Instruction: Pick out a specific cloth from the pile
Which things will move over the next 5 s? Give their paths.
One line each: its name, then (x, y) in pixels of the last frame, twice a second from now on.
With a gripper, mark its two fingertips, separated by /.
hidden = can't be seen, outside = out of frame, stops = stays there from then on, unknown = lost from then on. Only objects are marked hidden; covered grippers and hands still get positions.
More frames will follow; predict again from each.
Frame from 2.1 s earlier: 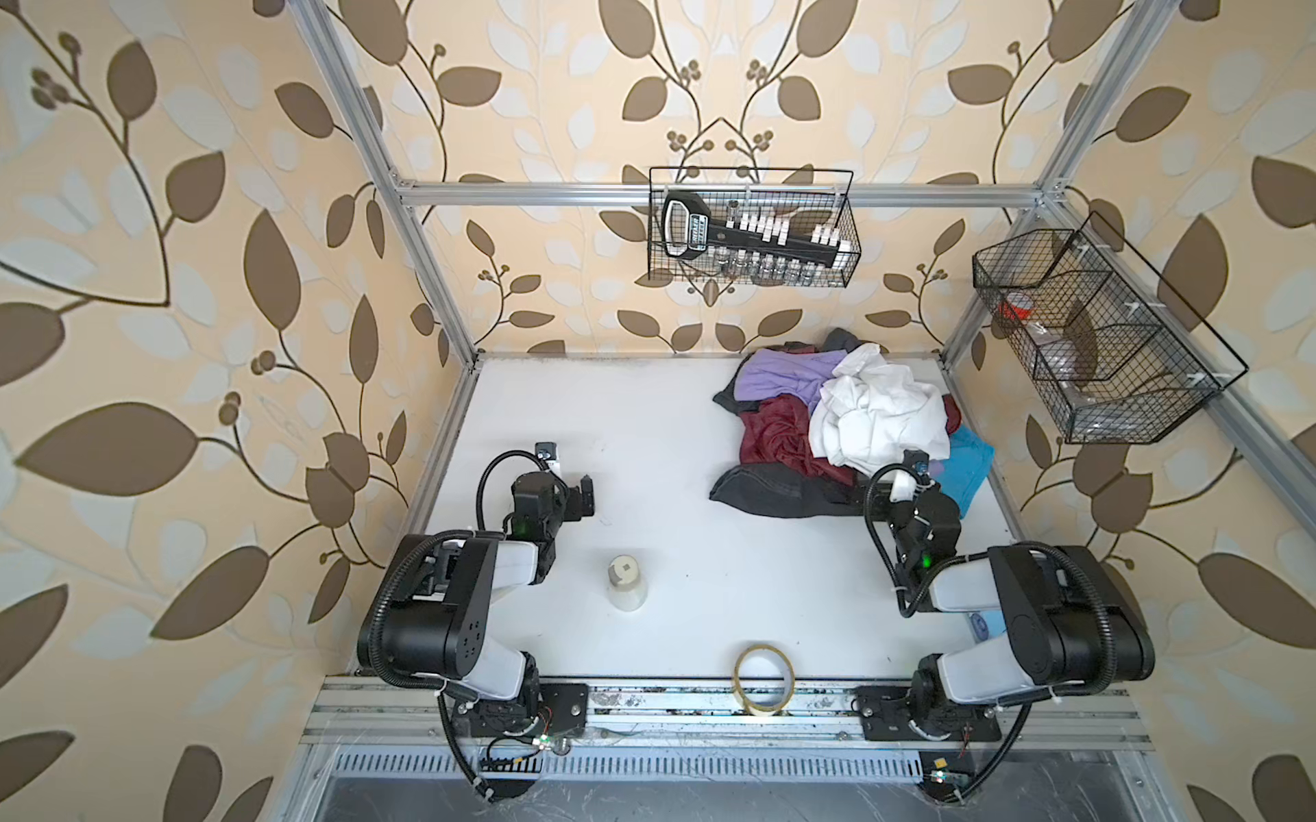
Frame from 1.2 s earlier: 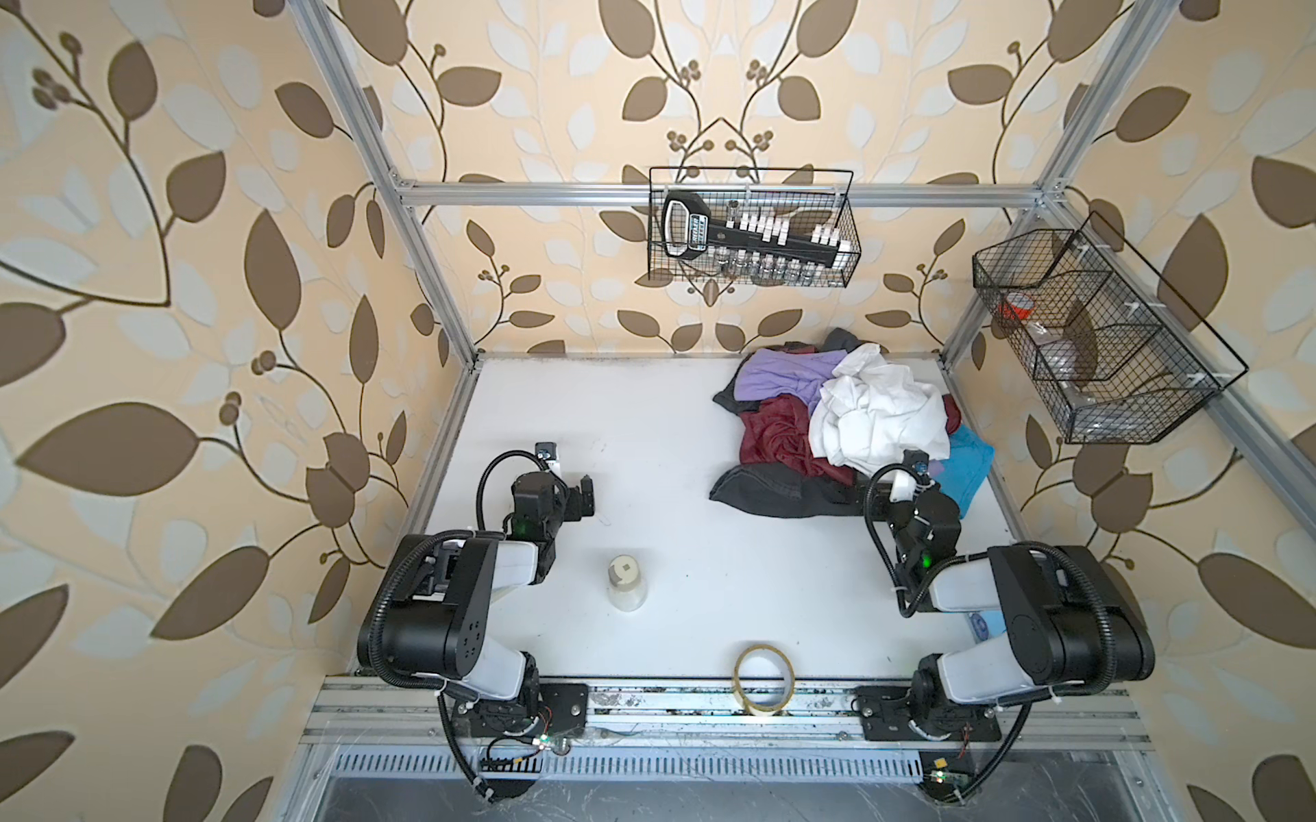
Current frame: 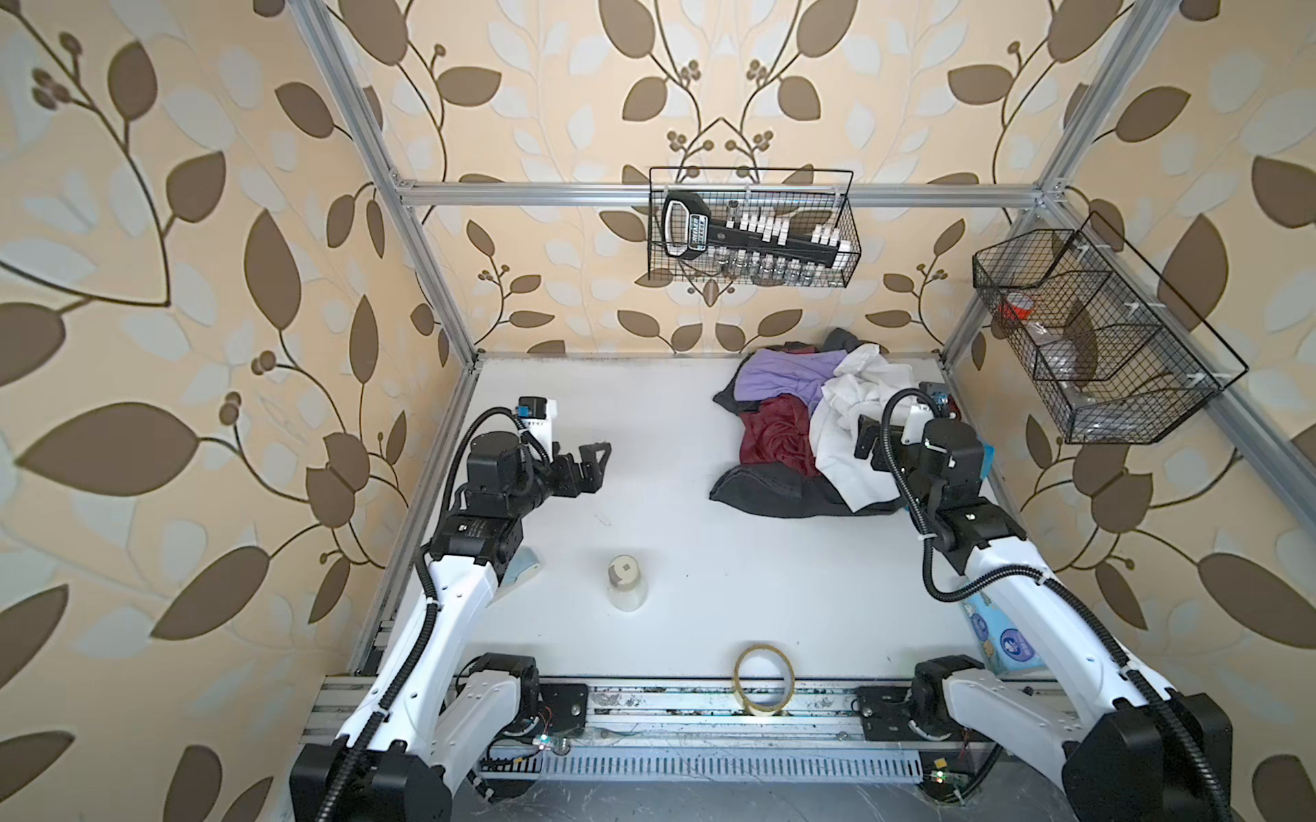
maroon shirt: (802, 434) (802, 434) (802, 434) (802, 434) (802, 434) (802, 433) (805, 428) (809, 415) (811, 391) (814, 367) (807, 339)
white cloth: (874, 423) (874, 425) (876, 425) (876, 425) (876, 425) (878, 424) (890, 429) (903, 435) (919, 440) (933, 442) (940, 442)
purple cloth: (787, 376) (787, 376) (787, 376) (787, 376) (788, 376) (790, 374) (799, 372) (829, 374) (864, 387) (879, 398) (879, 408)
teal cloth: (956, 466) (956, 466) (956, 466) (956, 466) (956, 466) (955, 467) (949, 472) (942, 482) (938, 490) stops
left gripper: (609, 444)/(602, 464) (625, 466)/(654, 485) (635, 471)/(658, 497) (637, 473)/(660, 499) stops
right gripper: (858, 436)/(862, 417) (783, 411)/(792, 395) (757, 417)/(767, 405) (763, 427)/(775, 419) (762, 429)/(772, 423) (760, 420)/(768, 416) (776, 381)/(782, 377) (782, 332)/(788, 328) (792, 277)/(799, 271) (805, 227)/(812, 221) (805, 182)/(811, 176)

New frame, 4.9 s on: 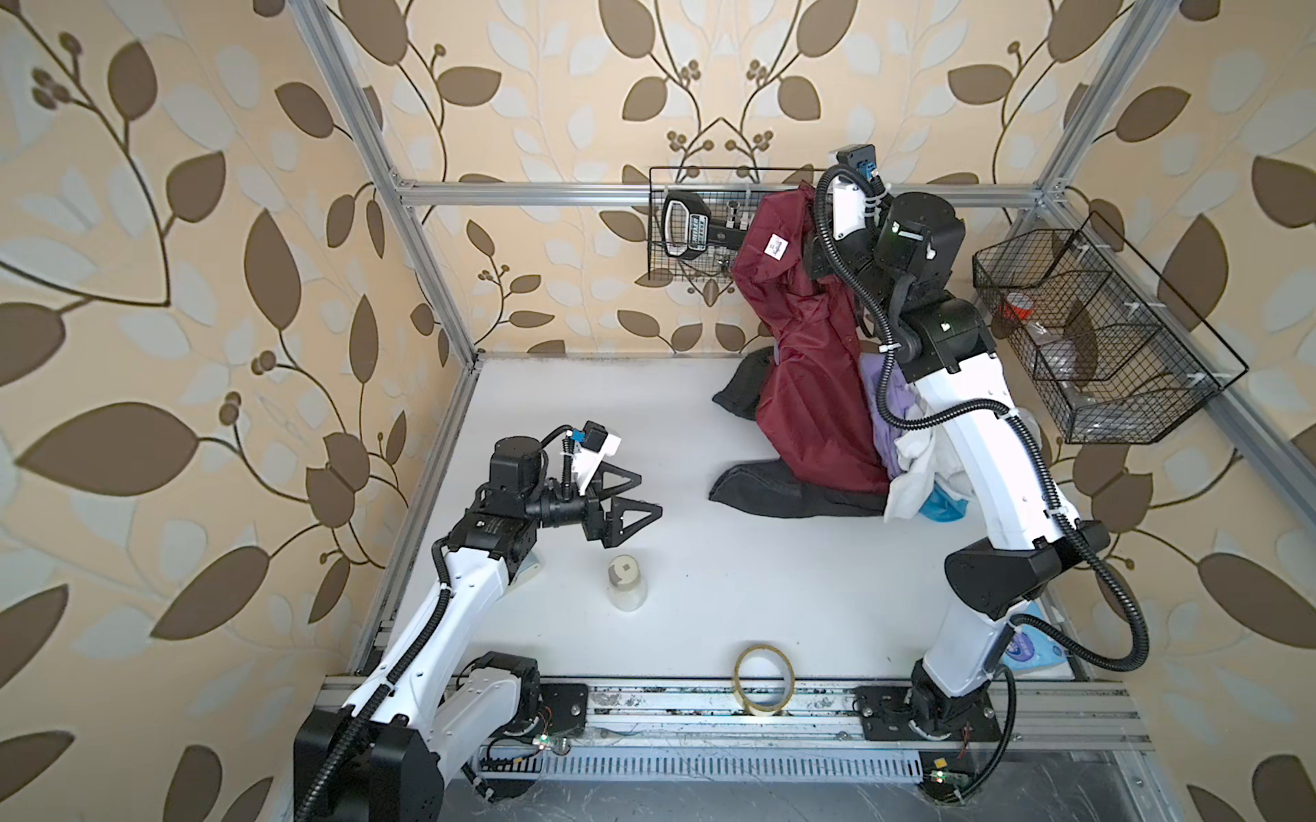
maroon shirt: (812, 349) (792, 310) (736, 312) (701, 405) (703, 451) (698, 471) (691, 475) (660, 463) (628, 461) (606, 464) (602, 464)
purple cloth: (886, 409) (858, 405) (811, 402) (793, 397) stops
teal cloth: (938, 493) (925, 489) (867, 464) stops
right gripper: (804, 197)/(810, 191) (806, 142)/(812, 136) (793, 133)/(799, 127) (709, 253)/(715, 247) (715, 359)/(721, 352) (687, 437)/(693, 430) (658, 457)/(664, 451) (629, 451)/(635, 444) (610, 448)/(616, 442) (595, 445)/(601, 439) (590, 444)/(600, 432)

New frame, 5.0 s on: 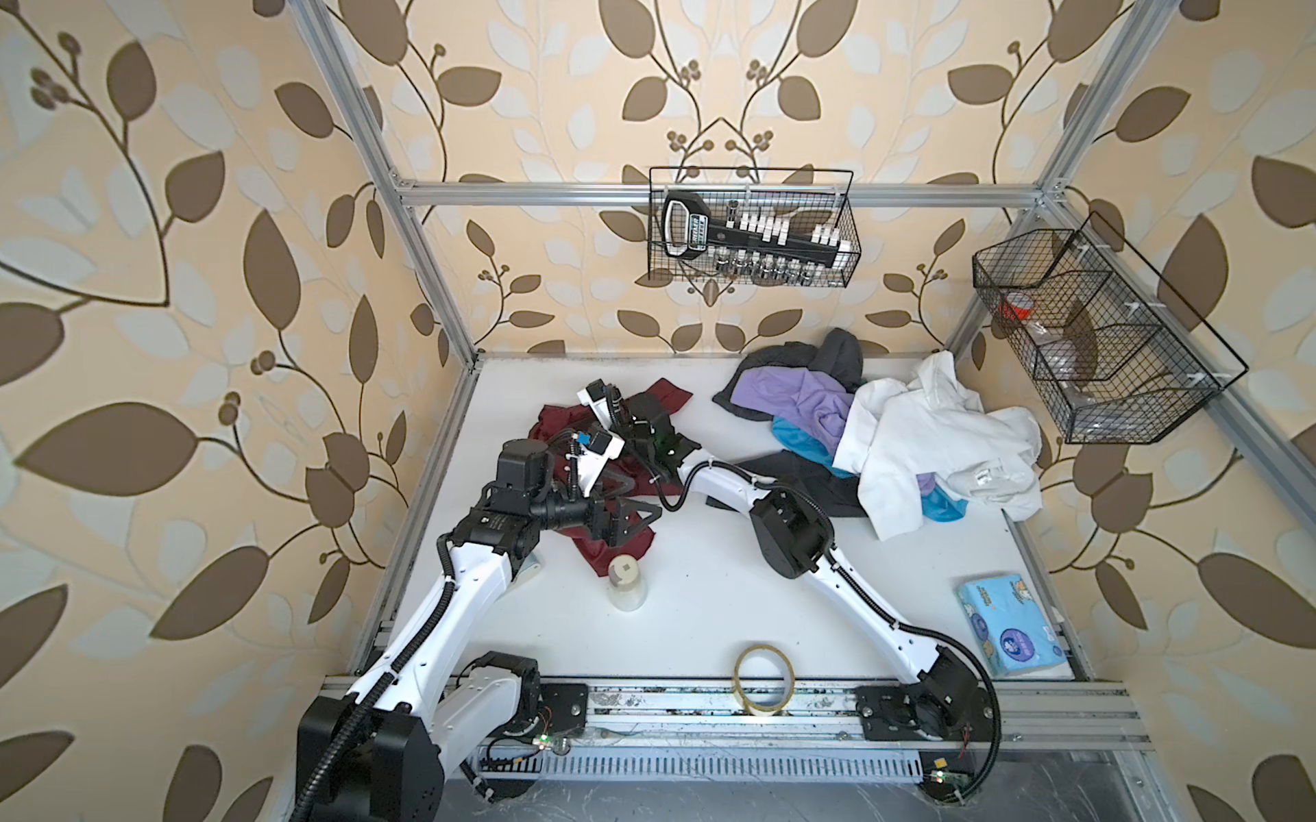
maroon shirt: (602, 464) (605, 469) (605, 469) (605, 469) (590, 464) (582, 464) stops
left gripper: (635, 481)/(662, 512) (631, 479)/(660, 508) (633, 462)/(652, 477) (626, 432)/(637, 448) (619, 436)/(627, 450) (609, 432)/(615, 447) (598, 433)/(596, 453) (593, 450)/(592, 469) (587, 468)/(588, 486) (584, 479)/(586, 495) (584, 479)/(586, 495)
right gripper: (590, 444)/(600, 432) (613, 421)/(615, 399) (635, 415)/(658, 401) (695, 439)/(723, 435) (728, 446)/(757, 446) (753, 439)/(781, 439) (829, 419)/(848, 418) (839, 442)/(851, 434) (848, 465)/(855, 451) (853, 479)/(858, 460) (853, 479)/(858, 460)

